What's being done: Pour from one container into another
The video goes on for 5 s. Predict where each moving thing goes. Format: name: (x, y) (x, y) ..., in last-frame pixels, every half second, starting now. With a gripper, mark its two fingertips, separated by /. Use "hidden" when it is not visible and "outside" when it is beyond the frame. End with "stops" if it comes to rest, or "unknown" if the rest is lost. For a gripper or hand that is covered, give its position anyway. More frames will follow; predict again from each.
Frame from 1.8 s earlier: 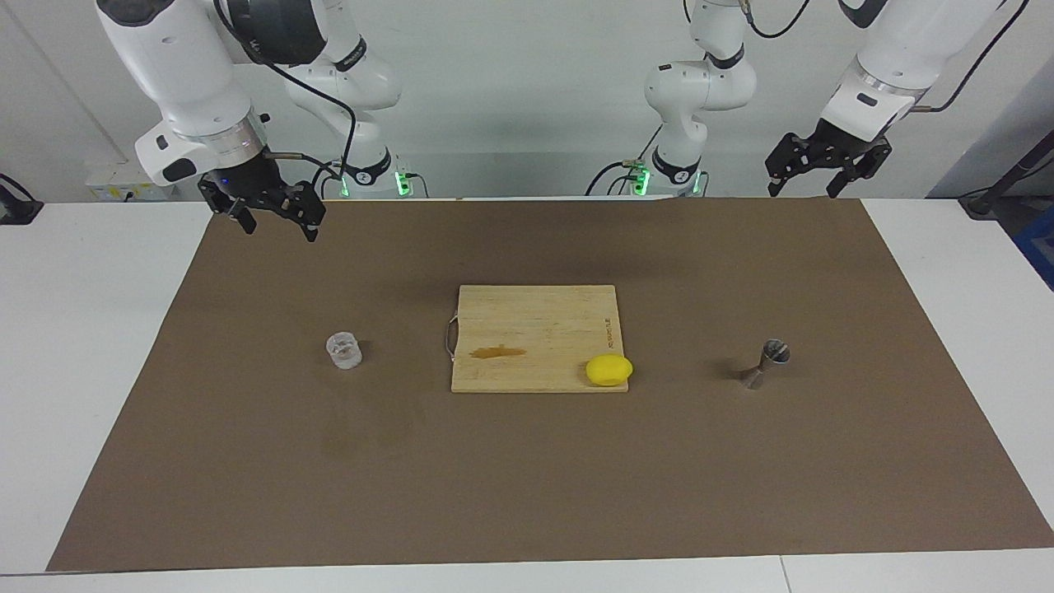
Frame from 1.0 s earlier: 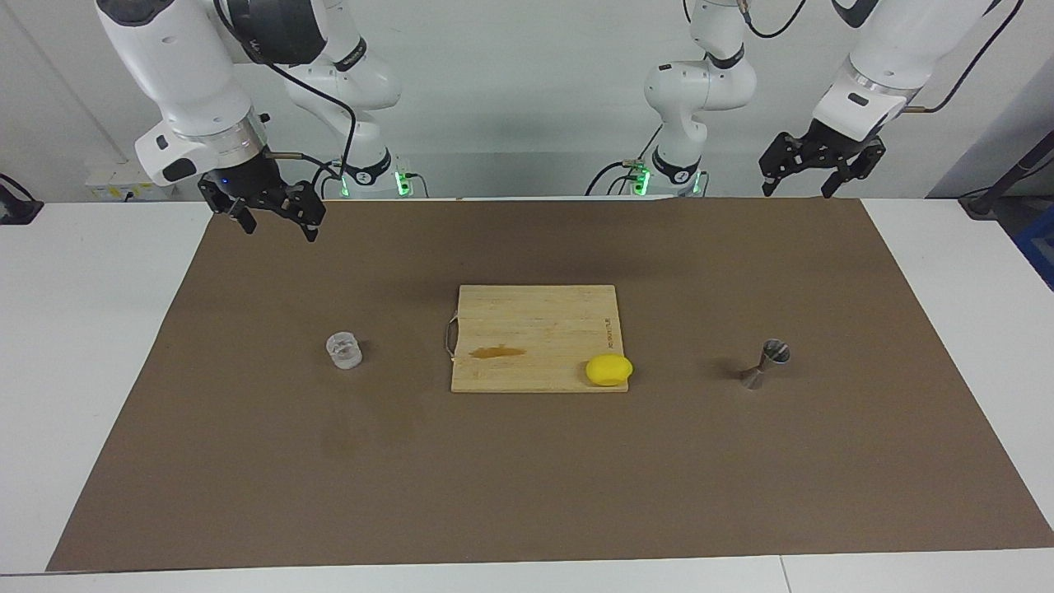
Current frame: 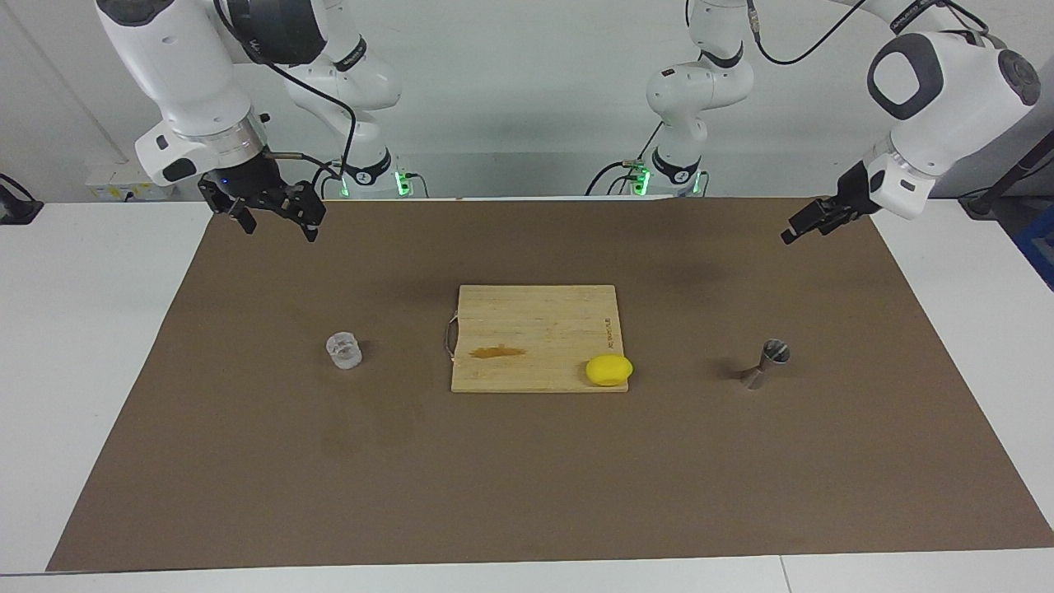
metal jigger: (766, 364) (766, 364) (766, 364) (766, 364) (766, 364) (766, 364) (766, 364) (766, 364) (766, 364) (766, 364) (742, 363)
robot's left gripper: (787, 240)/(821, 231) (802, 289)/(788, 262) (819, 313)/(777, 285) (817, 330)/(771, 308) (795, 344)/(749, 324) (802, 352)/(754, 334) (797, 360)/(751, 342) (796, 361)/(754, 345) (792, 362)/(758, 349) (788, 362)/(762, 352) (776, 363)/(749, 351)

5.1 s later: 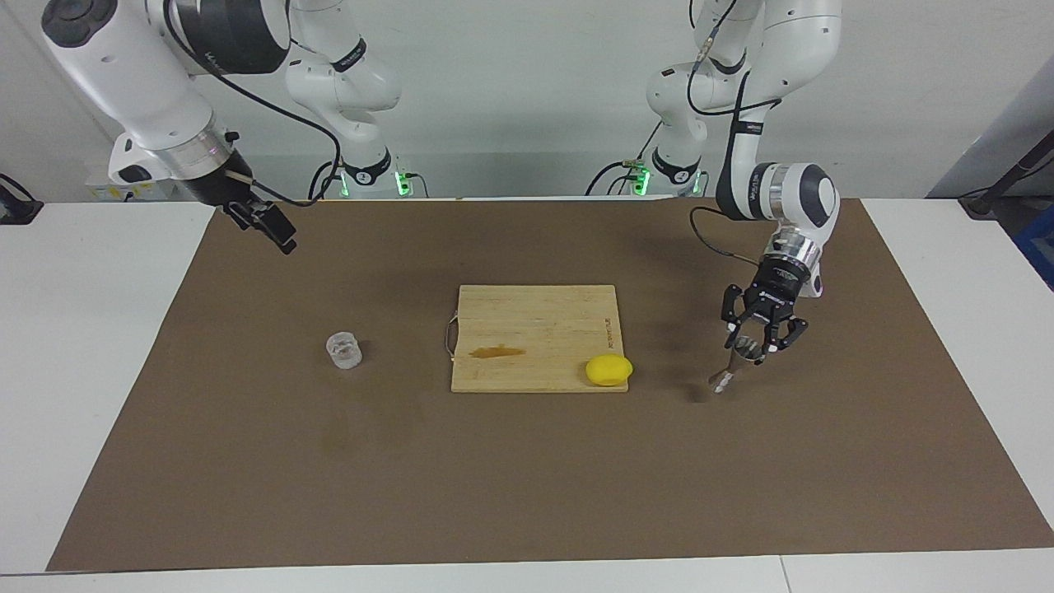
metal jigger: (735, 362) (601, 331) (517, 306) (507, 327) (503, 338) stops
small clear cup: (344, 349) (344, 349) (344, 349) (344, 349) (344, 349) (344, 349) (344, 349) (342, 348) (371, 335) (416, 325) (443, 321)
robot's left gripper: (757, 362)/(730, 348) (620, 332)/(597, 314) (524, 305)/(508, 285) (500, 330)/(485, 310) (511, 340)/(495, 321) (510, 341)/(491, 315) (515, 341)/(488, 305) (529, 331)/(497, 297) (603, 348)/(563, 320) (651, 347)/(623, 323) (677, 334)/(682, 317)
robot's right gripper: (248, 226)/(288, 249) (248, 251)/(259, 286) (263, 301)/(258, 343) (303, 340)/(299, 381) (327, 337)/(327, 377) (341, 334)/(342, 371) (345, 335)/(346, 368) (345, 342)/(346, 363) (367, 331)/(367, 352) (419, 320)/(420, 343) (438, 317)/(438, 340)

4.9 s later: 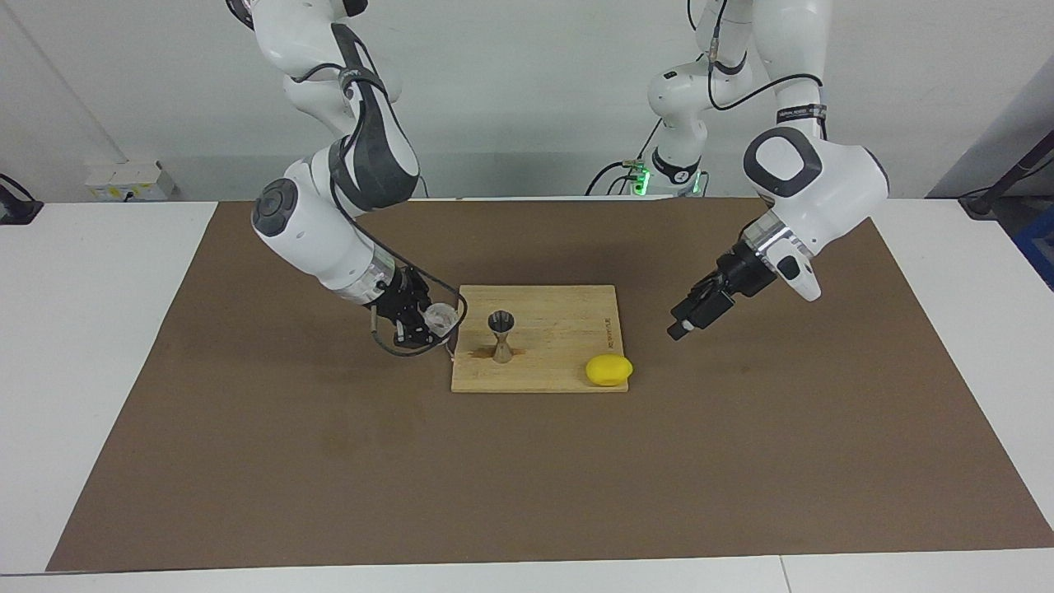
small clear cup: (441, 321) (458, 316) (466, 318) (474, 320) stops
robot's left gripper: (673, 336)/(674, 317) (728, 320)/(756, 305) (772, 274)/(816, 266) (800, 217)/(853, 213) (797, 219)/(850, 216) (793, 208)/(846, 206) (791, 194)/(845, 193) stops
robot's right gripper: (436, 317)/(437, 341) (453, 313)/(454, 336) (458, 318)/(460, 341) (466, 316)/(470, 338) (470, 316)/(477, 336) stops

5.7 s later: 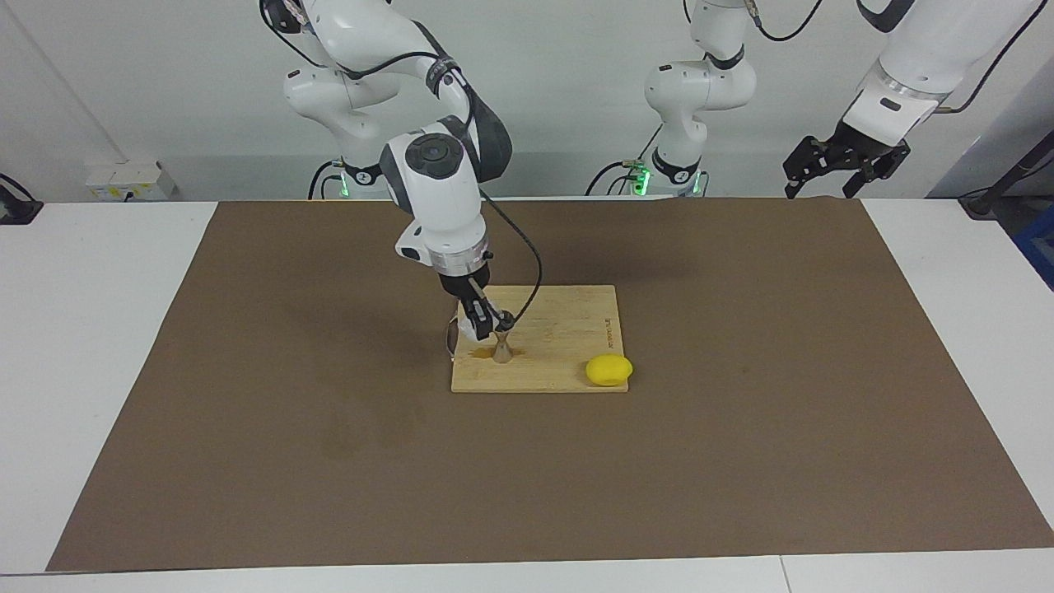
small clear cup: (473, 323) (468, 323) (395, 338) (348, 347) (342, 351) (336, 355) stops
robot's right gripper: (473, 317)/(482, 336) (460, 321)/(466, 342) (397, 336)/(399, 357) (350, 343)/(350, 363) (348, 345)/(348, 365) (329, 355)/(325, 381) (306, 355)/(297, 392) (291, 331)/(306, 363) (310, 288)/(353, 302) (250, 272)/(305, 274) (224, 224)/(285, 228)

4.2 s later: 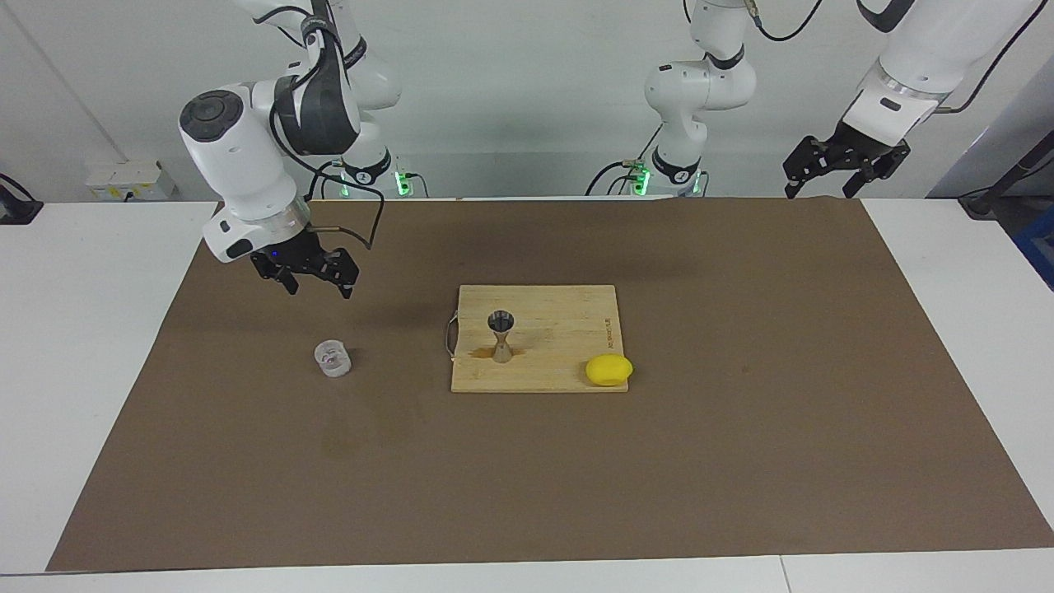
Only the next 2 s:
robot's right gripper: (297, 290)/(347, 294) (225, 247)/(285, 251) (231, 226)/(291, 229) (237, 226)/(296, 229) (237, 219)/(296, 223)

